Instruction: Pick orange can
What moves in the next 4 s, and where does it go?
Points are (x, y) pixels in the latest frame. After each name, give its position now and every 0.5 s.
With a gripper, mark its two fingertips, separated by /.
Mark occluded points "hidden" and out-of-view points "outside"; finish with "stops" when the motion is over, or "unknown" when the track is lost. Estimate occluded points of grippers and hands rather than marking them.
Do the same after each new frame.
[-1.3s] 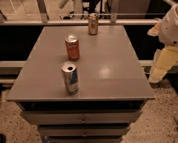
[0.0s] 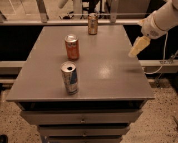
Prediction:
robot gripper: (131, 56)/(133, 48) (118, 45)/(122, 38) (105, 38)/(110, 31) (95, 34)/(101, 27) (91, 33)/(97, 26) (87, 31)/(93, 24) (86, 29)/(91, 23) (87, 26)/(90, 22) (86, 28)/(88, 24)

